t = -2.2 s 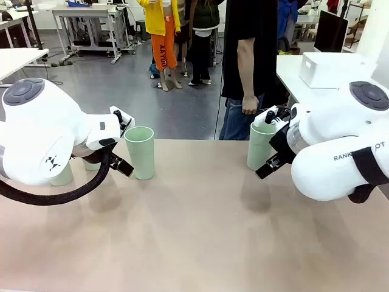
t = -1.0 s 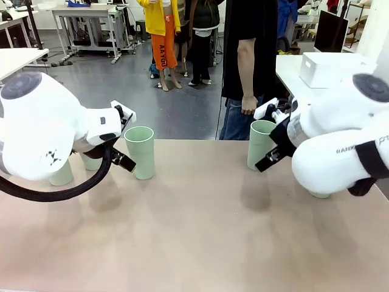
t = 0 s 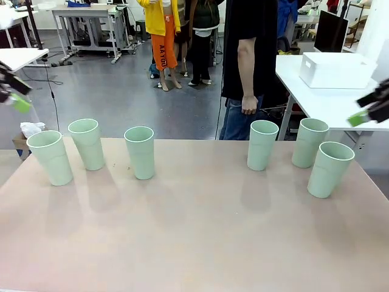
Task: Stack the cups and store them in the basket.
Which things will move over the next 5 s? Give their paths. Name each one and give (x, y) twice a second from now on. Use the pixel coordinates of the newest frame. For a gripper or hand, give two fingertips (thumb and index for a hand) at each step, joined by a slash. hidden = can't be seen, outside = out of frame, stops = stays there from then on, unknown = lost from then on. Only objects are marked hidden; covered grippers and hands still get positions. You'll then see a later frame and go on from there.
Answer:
hand on the left: (255, 113)/(252, 112) (256, 113)/(252, 112) (256, 113)/(253, 112) (256, 113)/(253, 112) (255, 112)/(252, 112) (255, 112)/(252, 111) (255, 111)/(252, 111) (254, 110)/(251, 110) (245, 109)/(241, 109) (226, 113)/(223, 112) (207, 121)/(203, 119)
robot's left gripper: (28, 109)/(30, 92) outside outside outside stops
robot's right gripper: (358, 107)/(349, 123) outside outside outside outside stops

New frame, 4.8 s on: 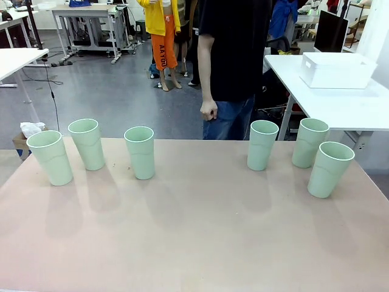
hand on the left: (215, 118)/(211, 117) (194, 126)/(189, 124) (176, 131)/(171, 129) (171, 130)/(166, 129) (168, 130)/(163, 129) (165, 129)/(160, 129) (165, 129)/(160, 129) (165, 129)/(160, 128) (166, 129)/(161, 128) (168, 129)/(163, 128) (170, 128)/(165, 127)
hand on the right: outside outside outside (232, 117)/(234, 119) (231, 119)/(233, 121) (230, 120)/(232, 121) (230, 122)/(232, 123) (231, 124)/(233, 124) (232, 126)/(234, 126) stops
robot's left gripper: outside outside outside outside outside outside outside outside outside outside/(12, 88) outside/(9, 99)
robot's right gripper: outside outside outside outside outside outside outside outside outside (367, 92)/(376, 99) (368, 120)/(384, 129)

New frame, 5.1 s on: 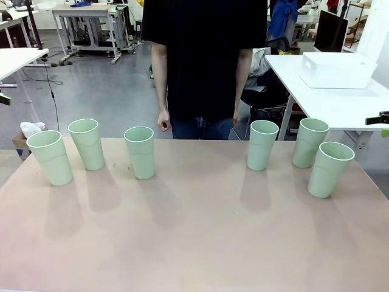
robot's left gripper: outside/(10, 102) outside/(9, 101) outside/(13, 109) (7, 136)/(25, 123) (15, 143)/(32, 130) (20, 147)/(37, 134) (22, 153)/(41, 140) (26, 159)/(45, 146) (29, 162)/(48, 148) (32, 167)/(51, 151) (35, 169)/(53, 153)
robot's right gripper: (366, 125)/(382, 134) (367, 123)/(383, 133) (361, 133)/(377, 144) (349, 149)/(366, 163) (340, 161)/(357, 175) (336, 162)/(352, 177) (334, 162)/(350, 177) (330, 165)/(346, 180) (329, 164)/(344, 178) (326, 165)/(341, 180) (325, 166)/(340, 181)

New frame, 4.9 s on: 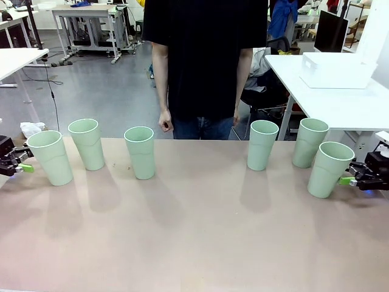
light green cup: (329, 170) (329, 170) (329, 170) (327, 169) (327, 170) (326, 171) (326, 172) (326, 172) (326, 172) (325, 169) (325, 161)
robot's left gripper: (34, 169)/(52, 152) (39, 170)/(57, 153) (44, 171)/(61, 154) (50, 170)/(65, 153) (53, 168)/(67, 152) (57, 168)/(70, 151) stops
robot's right gripper: (325, 166)/(340, 181) (325, 167)/(340, 181) (324, 169)/(339, 183) (321, 168)/(334, 182) (317, 169)/(331, 183) (314, 169)/(327, 184) (312, 170)/(326, 184) (312, 169)/(327, 184) stops

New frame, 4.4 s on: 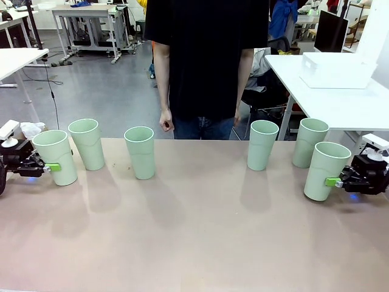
light green cup: (56, 158) (51, 152) (46, 147) (47, 142) (57, 138) (67, 134) (71, 135) stops
light green cup: (325, 171) (325, 163) (324, 154) (323, 146) (320, 139) (317, 131) (320, 133) stops
hand on the left: (172, 128)/(167, 127) (172, 128)/(166, 127) (171, 129)/(166, 128) (171, 129)/(165, 128) (170, 129)/(165, 128) (170, 129)/(165, 128) (170, 130)/(165, 128) (170, 130)/(165, 128) (169, 130)/(164, 129) (168, 130)/(163, 130) (163, 130)/(157, 130)
hand on the right: (235, 125)/(237, 125) (234, 125)/(236, 124) (234, 125)/(236, 124) (233, 125)/(235, 124) (233, 125)/(235, 124) (233, 125)/(235, 125) (233, 125)/(235, 125) (233, 125)/(235, 125) (234, 126)/(237, 126) (235, 126)/(239, 128) (243, 125)/(247, 129)
robot's left gripper: (64, 165)/(72, 154) (60, 167)/(72, 153) (46, 155)/(59, 139) (59, 157)/(72, 139) (77, 150)/(89, 132) (75, 146)/(87, 128) (80, 146)/(91, 130) stops
robot's right gripper: (312, 171)/(322, 180) (312, 170)/(325, 182) (313, 159)/(327, 173) (304, 140)/(313, 153) (302, 132)/(310, 144) (304, 130)/(312, 141) (307, 132)/(314, 143) stops

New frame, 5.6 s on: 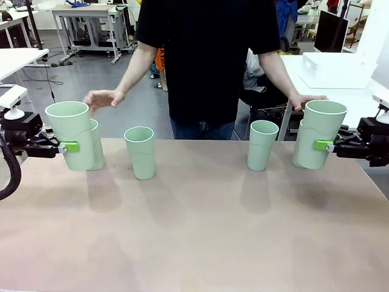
light green cup: (88, 144) (88, 144) (78, 107) (64, 44) (67, 45) (68, 72) (67, 93) (67, 113) (67, 117) stops
light green cup: (141, 153) (141, 153) (141, 153) (141, 153) (141, 153) (141, 153) (141, 153) (141, 153) (141, 153) (141, 153) (142, 125)
light green cup: (261, 145) (261, 145) (261, 145) (261, 145) (261, 145) (261, 145) (261, 145) (261, 145) (261, 145) (261, 145) (271, 111)
light green cup: (309, 143) (309, 143) (322, 104) (342, 45) (340, 50) (332, 72) (329, 92) (326, 113) (325, 117) stops
hand on the left: (114, 105)/(86, 101) (107, 124)/(79, 117) (93, 91)/(64, 79) (83, 22)/(50, 7) (90, 20)/(53, 4) (91, 44)/(57, 15) (91, 44)/(63, 32) (91, 44)/(69, 48) (160, 120)/(121, 131) (157, 136)/(124, 141) (157, 108)/(122, 110)
hand on the right: (297, 110)/(327, 99) (292, 126)/(322, 119) (306, 88)/(339, 77) (322, 26)/(363, 4) (319, 29)/(365, 3) (314, 44)/(358, 16) (320, 53)/(348, 42) (326, 61)/(338, 68) (253, 115)/(288, 133) (247, 131)/(280, 139) (257, 100)/(293, 98)

